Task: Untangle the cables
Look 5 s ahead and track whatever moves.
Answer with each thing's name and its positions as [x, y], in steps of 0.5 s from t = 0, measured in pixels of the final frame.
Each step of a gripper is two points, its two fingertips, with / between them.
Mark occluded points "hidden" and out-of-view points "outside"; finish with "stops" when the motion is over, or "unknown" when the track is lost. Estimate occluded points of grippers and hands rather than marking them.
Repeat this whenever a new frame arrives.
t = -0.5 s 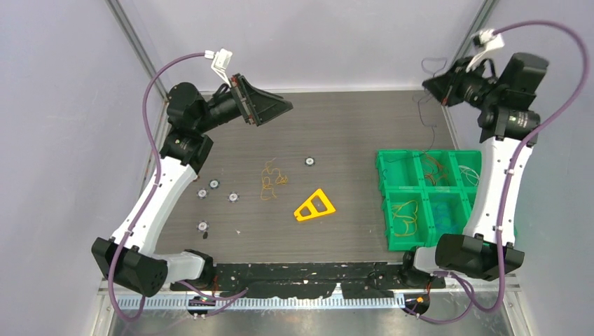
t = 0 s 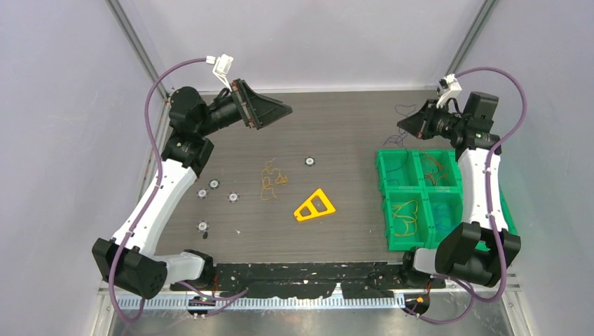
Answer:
thin purple cable: [399, 136] [401, 147] [403, 158] [402, 162] [400, 166] [398, 169] [397, 170] [397, 170] hidden hidden [397, 170]
thin yellow-orange cable: [272, 179] [272, 179] [272, 179] [272, 179] [272, 179] [272, 179] [272, 179] [272, 179] [272, 179] [269, 179] [306, 152]
robot's left gripper: [283, 103]/[291, 107] [276, 105]/[284, 107] [276, 106]/[284, 107] [275, 106]/[283, 106] [275, 106]/[283, 106] [274, 107]/[283, 107] [268, 109]/[278, 107] [266, 113]/[278, 112] [233, 152]/[247, 142] [230, 177]/[242, 165] [230, 175]/[242, 165]
robot's right gripper: [398, 124]/[399, 124] [408, 154]/[408, 154] [405, 162]/[405, 162] [406, 147]/[406, 147] [399, 172]/[400, 172] [392, 173]/[399, 171] [394, 160]/[408, 153] [389, 147]/[402, 142] [299, 166]/[310, 152] [274, 178]/[277, 174] [299, 142]/[299, 142]

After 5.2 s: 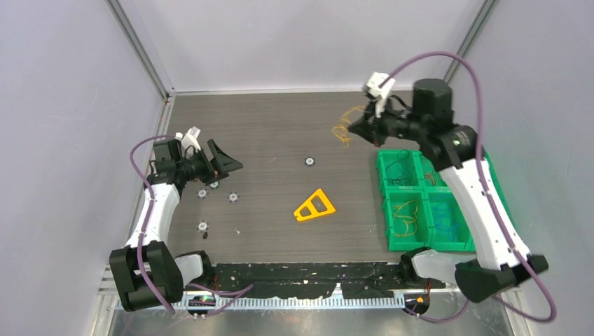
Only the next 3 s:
thin yellow-orange cable: [345, 126] [403, 180] [406, 204] [407, 216] [405, 222] stops
robot's left gripper: [229, 173]/[241, 164] [229, 170]/[241, 161] [229, 169]/[241, 161] [230, 169]/[241, 161] [230, 170]/[241, 161] [229, 168]/[241, 158] [211, 146]/[230, 141]
robot's right gripper: [348, 128]/[348, 128] [412, 168]/[412, 168] [418, 190]/[419, 190] [413, 208]/[413, 208] [404, 215]/[405, 215] [398, 218]/[404, 204] [389, 157]/[410, 135]

